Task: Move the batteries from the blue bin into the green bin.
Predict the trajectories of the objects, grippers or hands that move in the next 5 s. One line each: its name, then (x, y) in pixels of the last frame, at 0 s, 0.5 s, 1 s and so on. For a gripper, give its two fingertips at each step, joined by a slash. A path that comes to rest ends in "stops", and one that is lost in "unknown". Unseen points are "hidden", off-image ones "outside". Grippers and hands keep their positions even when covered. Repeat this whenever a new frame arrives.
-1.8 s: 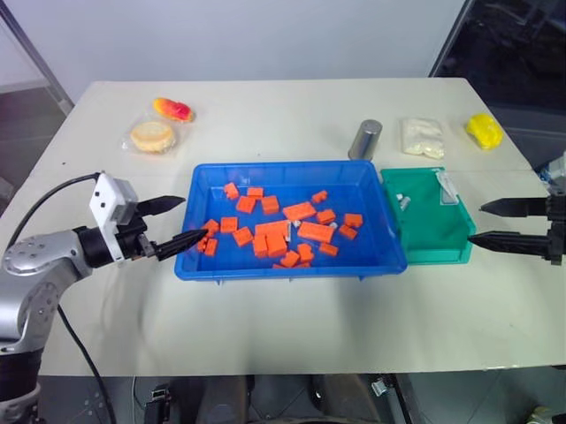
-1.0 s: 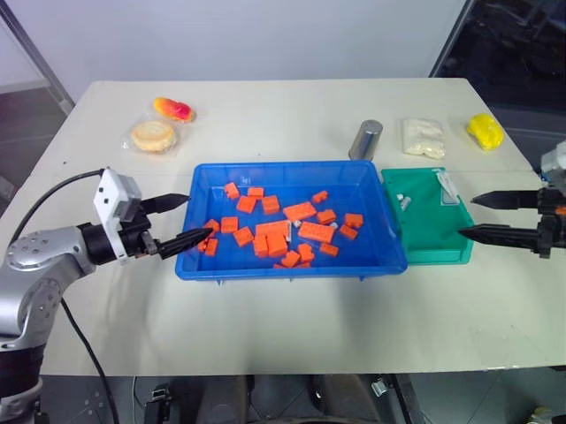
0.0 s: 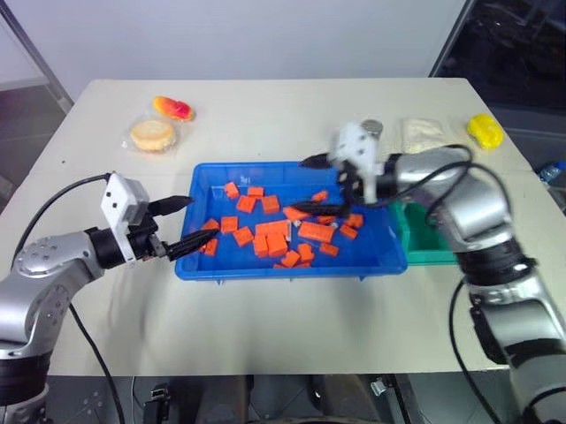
long orange block: (272, 230) (272, 230) (272, 230) (272, 229) (269, 228) (253, 221) (233, 211) (225, 208) stops
long orange block: (299, 211) (299, 211) (299, 211) (299, 211) (299, 211) (299, 211) (301, 210) (301, 210) (302, 208) (314, 201) (324, 197)
left gripper: (194, 200)/(219, 230) (196, 205)/(224, 232) (197, 202)/(225, 230) (198, 200)/(225, 228) (196, 200)/(224, 228) (194, 201)/(224, 227) (198, 199)/(228, 226) (206, 198)/(234, 229) (211, 199)/(237, 234) stops
right gripper: (300, 163)/(289, 206) (278, 197)/(279, 237) (283, 195)/(283, 235) (281, 198)/(281, 237) (270, 210)/(271, 240) (256, 210)/(256, 229) (252, 180)/(249, 214) (274, 189)/(272, 229) (286, 213)/(285, 251) (282, 219)/(283, 255) (281, 219)/(282, 250)

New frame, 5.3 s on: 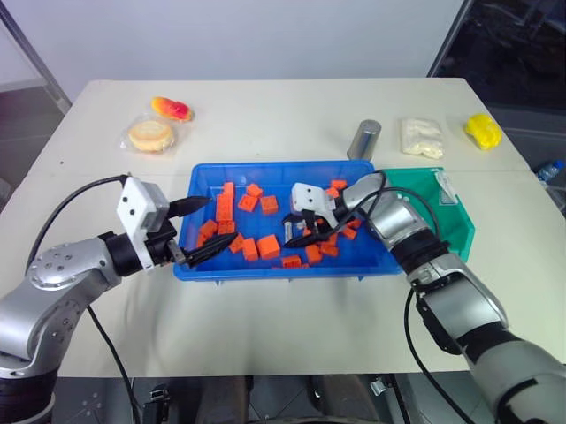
grey battery: (288, 231) (358, 205) (425, 187) (413, 206) (409, 216) hidden hidden hidden hidden (409, 216) (406, 207)
grey battery: (307, 222) (307, 222) (307, 222) (307, 222) (307, 222) (307, 221) (305, 219) (303, 215) (300, 203) (377, 170) (419, 200)
left gripper: (211, 199)/(239, 233) (224, 193)/(247, 230) (237, 188)/(255, 227) (237, 190)/(255, 229) (237, 192)/(255, 229) (235, 195)/(255, 232) (233, 194)/(256, 230) (233, 192)/(256, 228) (233, 191)/(256, 226) (241, 183)/(263, 218) (248, 177)/(267, 215)
right gripper: (282, 221)/(283, 246) (354, 193)/(348, 219) (419, 166)/(406, 196) (391, 146)/(378, 185) (338, 153)/(333, 195) (311, 179)/(315, 218) (305, 184)/(313, 222) (296, 188)/(305, 221) (300, 194)/(304, 207) (380, 165)/(379, 174) (439, 166)/(430, 196)

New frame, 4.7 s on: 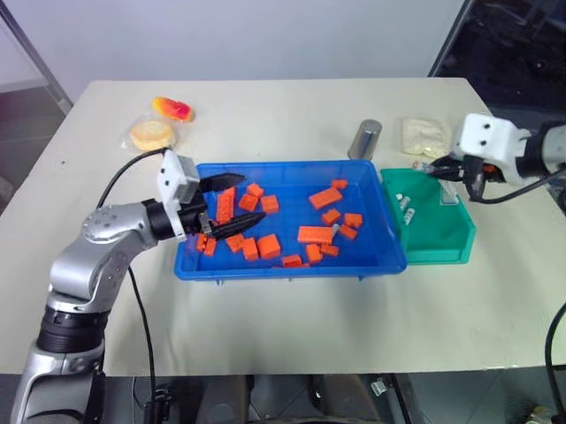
grey battery: (409, 216) (403, 201) hidden hidden hidden hidden hidden hidden hidden hidden hidden
grey battery: (425, 168) (415, 222) (420, 224) (425, 227) hidden hidden hidden (431, 230) hidden hidden hidden
long orange block: (315, 235) (315, 235) (315, 235) (315, 235) (314, 234) (312, 231) (296, 215) (290, 206) stops
left gripper: (246, 178)/(267, 214) (249, 177)/(267, 216) (230, 188)/(248, 226) (210, 199)/(228, 237) (213, 195)/(235, 231) (213, 193)/(236, 228) (214, 190)/(237, 225) (217, 190)/(240, 226) (222, 189)/(245, 225) stops
right gripper: (429, 164)/(427, 173) (446, 167)/(432, 211) (379, 185)/(371, 227) (313, 204)/(310, 242) (311, 217)/(308, 243) (310, 219)/(308, 238) (295, 199)/(289, 224) (317, 187)/(305, 219) (342, 203)/(324, 232) (343, 217)/(325, 241) (341, 219)/(325, 240)

